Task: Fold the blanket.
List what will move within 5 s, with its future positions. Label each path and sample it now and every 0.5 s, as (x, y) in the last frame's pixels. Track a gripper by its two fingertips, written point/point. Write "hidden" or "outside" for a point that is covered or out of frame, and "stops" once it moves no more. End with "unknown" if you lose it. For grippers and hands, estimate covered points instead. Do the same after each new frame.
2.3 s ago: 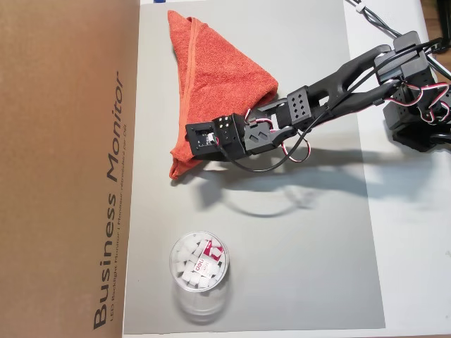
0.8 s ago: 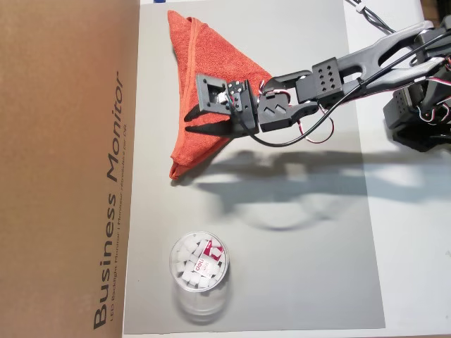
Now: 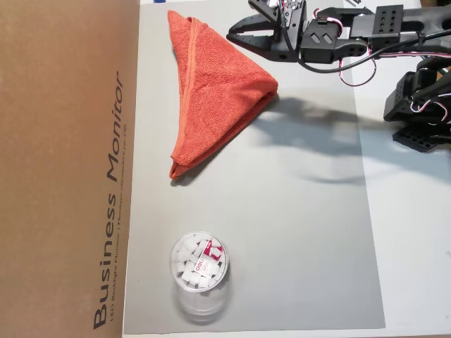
orange towel: (214, 94) (214, 94) (214, 94) (214, 94) (214, 94) (213, 98) (213, 103) (212, 111) (211, 115) stops
gripper: (227, 33)/(227, 33) outside (249, 17)/(249, 17) (231, 13)/(231, 13) (216, 20)/(216, 20) (205, 42)/(205, 42) (205, 52)/(205, 52) (201, 64)/(201, 64) (200, 64)/(200, 64) (207, 36)/(207, 36) (215, 63)/(215, 63)

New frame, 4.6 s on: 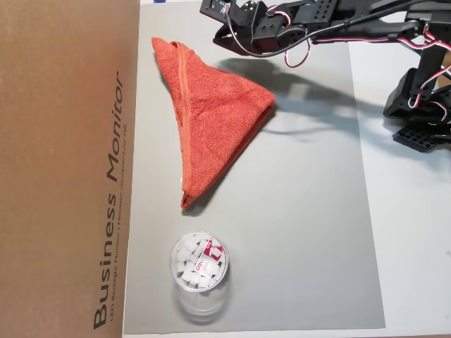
gripper: (213, 39)/(213, 39) (211, 66)/(211, 66) (205, 79)/(205, 79) (208, 86)/(208, 86) (201, 74)/(201, 74) (202, 61)/(202, 61) (214, 57)/(214, 57) (244, 68)/(244, 68) (267, 78)/(267, 78) (292, 89)/(292, 89) (297, 98)/(297, 98)

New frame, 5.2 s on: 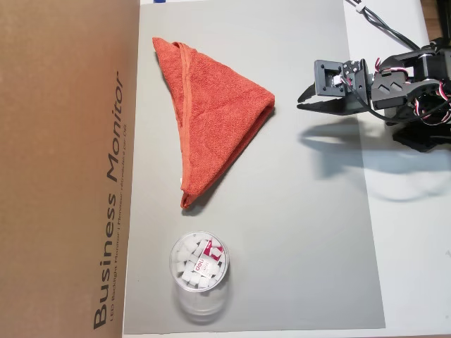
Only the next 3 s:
gripper: (298, 103)/(298, 103) (304, 114)/(304, 114) (311, 118)/(311, 118) (326, 124)/(326, 124) (333, 126)/(333, 126) stops

